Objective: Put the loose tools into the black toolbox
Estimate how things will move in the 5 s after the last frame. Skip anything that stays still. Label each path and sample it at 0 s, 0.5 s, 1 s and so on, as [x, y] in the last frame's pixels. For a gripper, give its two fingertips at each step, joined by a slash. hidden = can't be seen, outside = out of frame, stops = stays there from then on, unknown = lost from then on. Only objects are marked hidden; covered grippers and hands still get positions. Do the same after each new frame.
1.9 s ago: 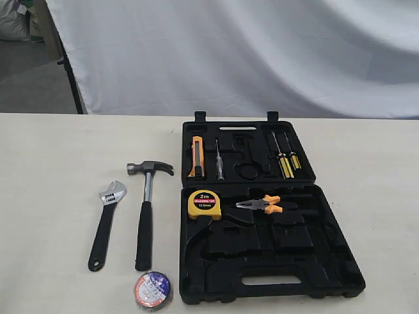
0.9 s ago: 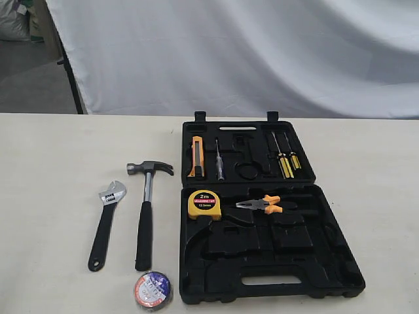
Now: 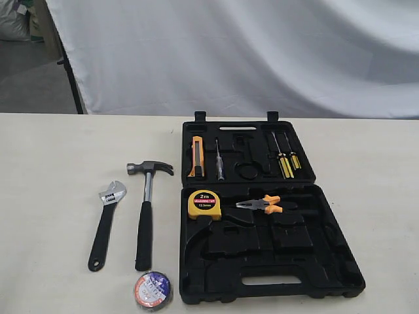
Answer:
roll of electrical tape: [153, 290] [153, 290] [153, 290] [153, 290] [153, 290] [153, 291] [149, 288] [166, 248] [219, 179] [257, 153] [268, 158]
robot's right gripper: outside [392, 264]/[392, 264] [235, 251]/[235, 251] [125, 278]/[158, 240] [131, 308]/[162, 269] outside/[159, 276] outside/[161, 281] [143, 279]/[165, 244] [206, 175]/[228, 154] [242, 158]/[268, 147] [256, 160]/[284, 156]

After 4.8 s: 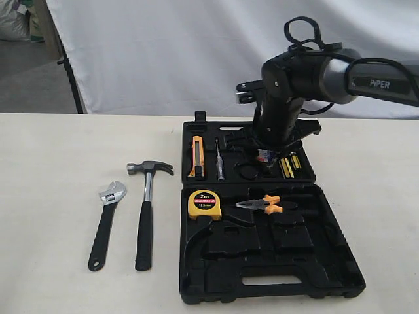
roll of electrical tape: [266, 156] [271, 161] [271, 162] [260, 166] [251, 169] stops
robot's right gripper: [250, 158]/[278, 153] [256, 161]/[283, 157] [255, 162]/[282, 157] [238, 173]/[262, 167] [234, 170]/[258, 164] [240, 173]/[264, 166] [237, 172]/[266, 165] [243, 150]/[268, 143] [254, 167]/[254, 167] [254, 164]/[254, 164] [249, 166]/[249, 166]

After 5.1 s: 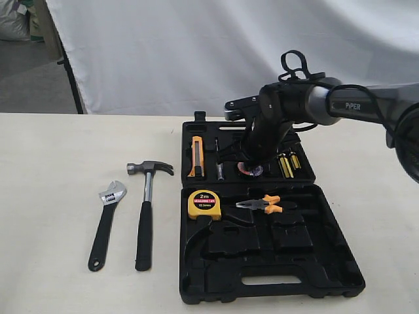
adjustable wrench: [106, 225] [106, 225] [106, 225] [106, 225] [106, 225] [94, 233] [73, 270] [79, 288] [94, 300] [108, 311] [105, 312]
robot's right gripper: [248, 167]/[248, 167] [249, 156]/[249, 156] [204, 133]/[204, 133] [106, 203]/[118, 195] [83, 219]/[115, 200] [83, 235]/[108, 218] [55, 278]/[70, 265] outside/[82, 301] outside outside outside/[102, 284]

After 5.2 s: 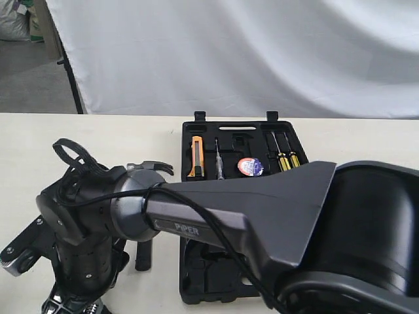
adjustable wrench: [103, 312] [112, 312] [147, 301] [207, 275] [256, 248] [265, 219] [275, 220] [272, 221] [268, 223] [268, 223] [277, 222]
black toolbox: [264, 215] [264, 215] [264, 215] [264, 215] [264, 214] [264, 214] [264, 214] [264, 214] [264, 214] [266, 214] [274, 214]
robot's right gripper: outside/[103, 289] outside/[106, 286] [122, 309]/[148, 273] [163, 260]/[190, 232] [209, 233]/[222, 204] [233, 227]/[227, 197] [245, 227]/[239, 197] [236, 225]/[233, 195] [254, 228]/[247, 191] [255, 187]/[255, 186] [243, 219]/[243, 219]

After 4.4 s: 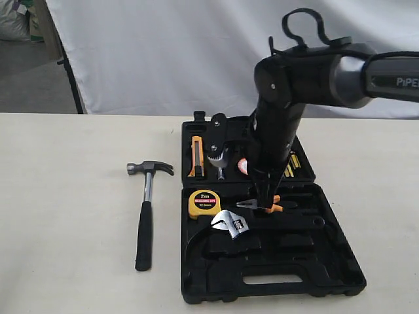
roll of electrical tape: [250, 167] [255, 166] [259, 166] stops
adjustable wrench: [266, 224] [275, 222] [283, 221] [288, 222] [289, 225] [290, 226] [290, 227] stops
black toolbox: [264, 214] [272, 214] [280, 214] stops
robot's right gripper: [258, 184]/[258, 183] [241, 217]/[241, 217] [263, 218]/[263, 218] [276, 219]/[276, 219] [289, 233]/[289, 233] [287, 220]/[287, 220] [287, 233]/[287, 233] [287, 233]/[287, 233] [287, 238]/[287, 238] [287, 241]/[287, 241] [283, 231]/[283, 231]

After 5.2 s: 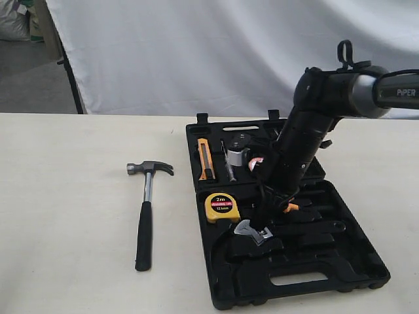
claw hammer: [147, 213] [147, 213] [147, 213] [147, 213] [147, 213] [146, 213] [144, 213] [141, 216] [130, 253] [127, 285] [136, 302]
robot's right gripper: [257, 227]/[257, 227] [169, 238]/[169, 238] [126, 180]/[127, 180] [118, 187]/[144, 173] [117, 182]/[141, 172] [129, 176]/[153, 163] [128, 200]/[151, 186] [129, 217]/[141, 209] [115, 261]/[125, 254] [135, 303]/[145, 294] outside

